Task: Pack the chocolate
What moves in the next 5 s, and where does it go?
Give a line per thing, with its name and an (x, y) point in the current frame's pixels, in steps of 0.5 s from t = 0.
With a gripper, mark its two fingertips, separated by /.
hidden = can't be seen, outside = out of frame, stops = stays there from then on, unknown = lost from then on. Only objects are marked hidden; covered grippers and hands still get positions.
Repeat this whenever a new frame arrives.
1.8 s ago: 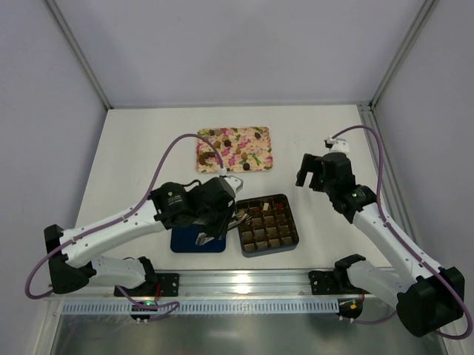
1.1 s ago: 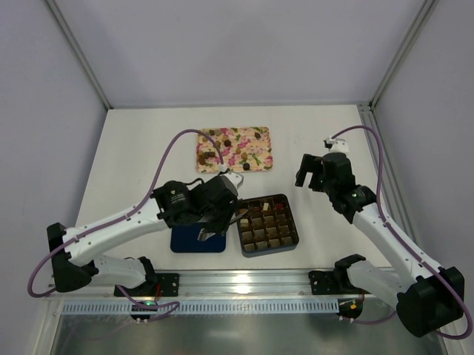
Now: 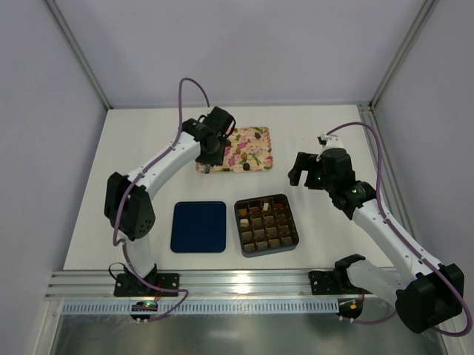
metal tongs: (210, 157) (210, 156) (209, 156) (208, 157) (208, 157) (208, 158) (208, 158) (209, 159) (219, 179) (229, 206) (233, 224)
brown chocolate: hidden hidden hidden hidden hidden hidden hidden hidden (244, 183) (248, 194) (255, 213)
robot's left gripper: (206, 163)/(216, 164) (206, 161)/(216, 163) (205, 161)/(215, 162) (204, 161)/(213, 162) (204, 161)/(214, 163) (205, 164)/(213, 165) (206, 164)/(212, 165) (205, 161)/(212, 162) (217, 179)/(223, 182) (223, 212)/(229, 216) (229, 226)/(235, 230)

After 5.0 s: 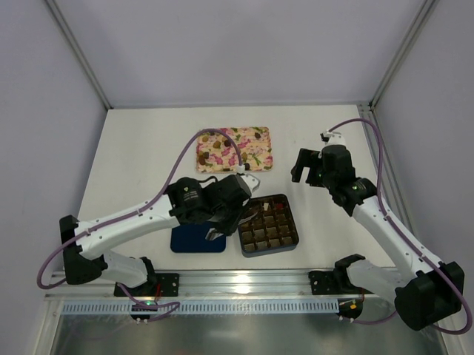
metal tongs: (233, 223) (235, 227) (235, 215) (227, 181) (207, 159) (206, 157) (206, 157) (206, 159) (206, 159) (208, 156) (236, 181)
robot's left gripper: (229, 225)/(235, 229) (230, 228)/(237, 233) (230, 224)/(239, 230) (215, 174)/(226, 177) (200, 164)/(210, 166) (202, 160)/(211, 161) (202, 161)/(211, 162) (202, 163)/(210, 164) (205, 164)/(210, 165) (208, 160)/(213, 161) (234, 180)/(240, 182)
robot's right gripper: (293, 171)/(319, 174) (293, 171)/(319, 174) (293, 171)/(319, 174) (290, 172)/(315, 174) (285, 173)/(309, 175) (284, 174)/(308, 176) (284, 174)/(308, 176) (284, 175)/(308, 176) (284, 175)/(308, 177) (286, 175)/(310, 176) (291, 171)/(316, 173)

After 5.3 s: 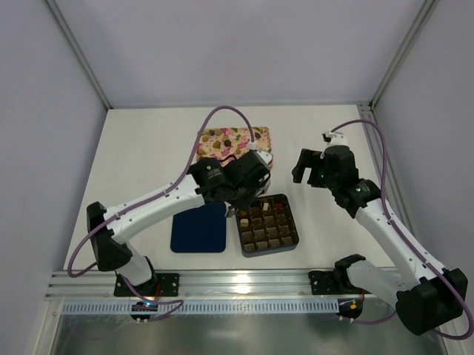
metal tongs: (247, 198) (249, 209) (251, 220) (251, 218) (232, 180) (221, 150) (224, 148) (224, 150) (224, 150) (222, 147) (221, 156)
robot's left gripper: (243, 201)/(248, 204) (246, 224)/(252, 228) (247, 226)/(253, 230) (246, 224)/(255, 229) (218, 172)/(228, 174) (216, 152)/(225, 153) (218, 151)/(227, 152) (219, 154)/(227, 155) (220, 154)/(226, 155) (218, 152)/(225, 153) (216, 160)/(222, 161)

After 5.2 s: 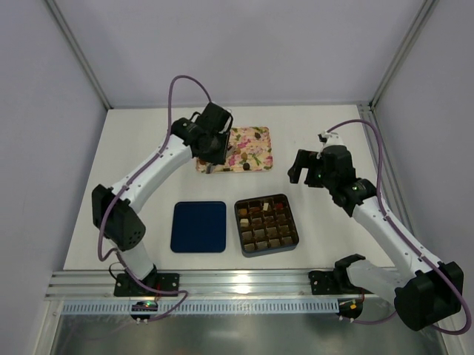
metal tongs: (221, 159) (230, 176) (250, 203) (259, 215) (261, 219) (263, 222) (264, 220) (254, 206) (175, 147) (153, 152) (151, 154)
dark round chocolate: (230, 147) (244, 162) (272, 190) (281, 204) (281, 209) (281, 214) (281, 217) stops
robot's left gripper: (216, 162)/(223, 163) (221, 177)/(228, 178) (246, 209)/(253, 212) (256, 223)/(263, 227) (258, 224)/(264, 227) (257, 223)/(265, 228) (257, 223)/(265, 228) (253, 208)/(261, 212) (173, 152)/(181, 150) (151, 166)/(161, 162) (149, 168)/(168, 160)
robot's right gripper: (290, 172)/(315, 174) (290, 172)/(314, 175) (291, 170)/(316, 174) (292, 170)/(317, 175) (293, 171)/(318, 175) (293, 171)/(318, 176) (293, 172)/(318, 177) (293, 172)/(317, 176) (286, 175)/(309, 178) (283, 175)/(306, 178) (283, 178)/(305, 180)

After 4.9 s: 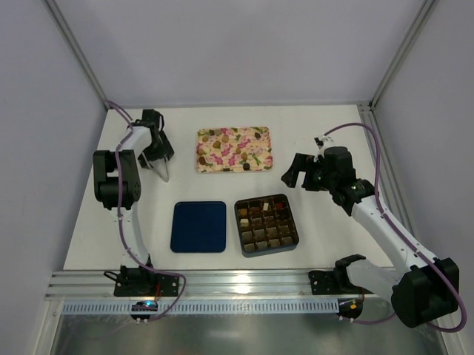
dark blue square lid: (199, 227) (199, 227) (199, 227) (199, 227) (198, 227) (197, 227) (197, 227) (202, 222) (204, 214) (203, 207) (201, 202)
robot's left gripper: (150, 168)/(168, 160) (145, 163)/(166, 152) (157, 189)/(177, 181) (170, 211)/(184, 206) (175, 217)/(182, 215) (168, 213)/(183, 209) (167, 217)/(175, 215) (177, 212)/(177, 212) (174, 202)/(175, 202) (172, 196)/(172, 196) (173, 196)/(173, 196)
robot's right gripper: (283, 178)/(305, 180) (283, 178)/(305, 181) (269, 188)/(292, 186) (252, 198)/(274, 193) (237, 203)/(259, 197) (228, 205)/(251, 198) (225, 206)/(247, 199) (218, 204)/(241, 197) (207, 196)/(229, 188) (209, 191)/(230, 183) (209, 191)/(226, 186)

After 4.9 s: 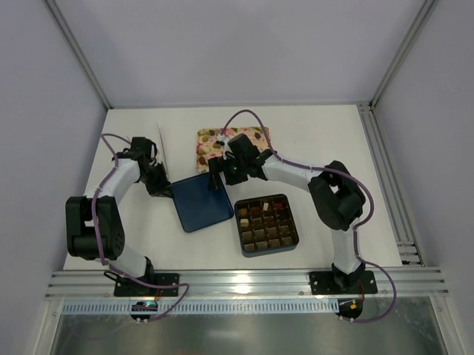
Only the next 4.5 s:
dark blue square lid: (201, 202) (201, 201) (198, 197) (202, 185) (218, 165) (234, 157) (245, 160) (248, 161) (249, 166) (251, 170)
robot's left gripper: (172, 196)/(173, 196) (173, 196)/(173, 195) (170, 192)/(170, 192) (158, 180)/(168, 176) (180, 167)/(203, 171) (226, 182)/(241, 204) (237, 180)/(247, 203) (241, 174)/(251, 192) (244, 168)/(249, 178) (250, 174)/(250, 175)
robot's right gripper: (209, 189)/(227, 184) (207, 193)/(220, 191) (208, 193)/(211, 193) (207, 183)/(208, 183) (227, 157)/(228, 158) (250, 154)/(250, 156) (260, 161)/(261, 162) (264, 157)/(265, 159) (265, 165)/(266, 166) (265, 165)/(269, 171)

